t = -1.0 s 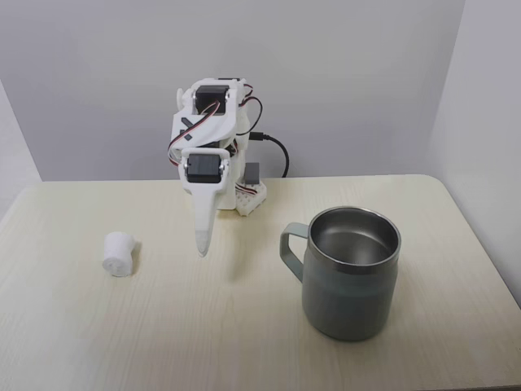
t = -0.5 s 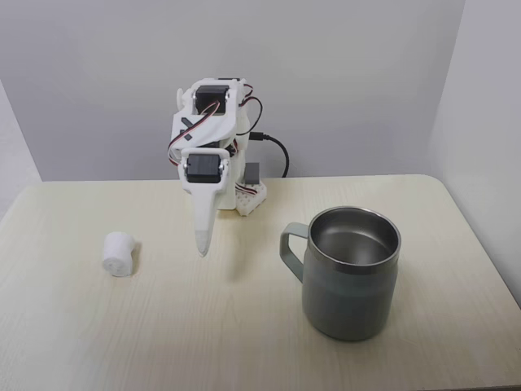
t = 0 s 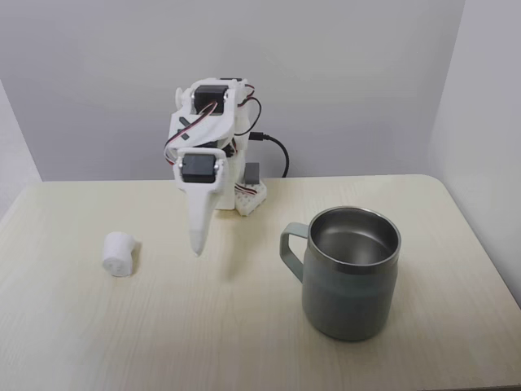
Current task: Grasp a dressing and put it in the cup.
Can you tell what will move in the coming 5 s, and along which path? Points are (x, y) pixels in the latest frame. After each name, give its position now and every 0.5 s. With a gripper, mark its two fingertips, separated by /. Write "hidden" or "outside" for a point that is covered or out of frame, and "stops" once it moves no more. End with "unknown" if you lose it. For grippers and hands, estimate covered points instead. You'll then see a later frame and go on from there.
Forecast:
white gauze roll: (119, 253) (119, 253) (119, 253) (119, 253) (119, 253) (119, 253) (121, 253) (128, 245) (103, 200) (153, 143) (317, 137)
white robot gripper: (198, 255)/(200, 248) (161, 192)/(169, 182) (89, 160)/(118, 158) (55, 196)/(100, 188) (72, 239)/(115, 225) (90, 258)/(129, 243) (104, 272)/(137, 248) (118, 261)/(135, 242) (93, 221)/(112, 205) (145, 164)/(155, 155) (331, 155)/(313, 149)

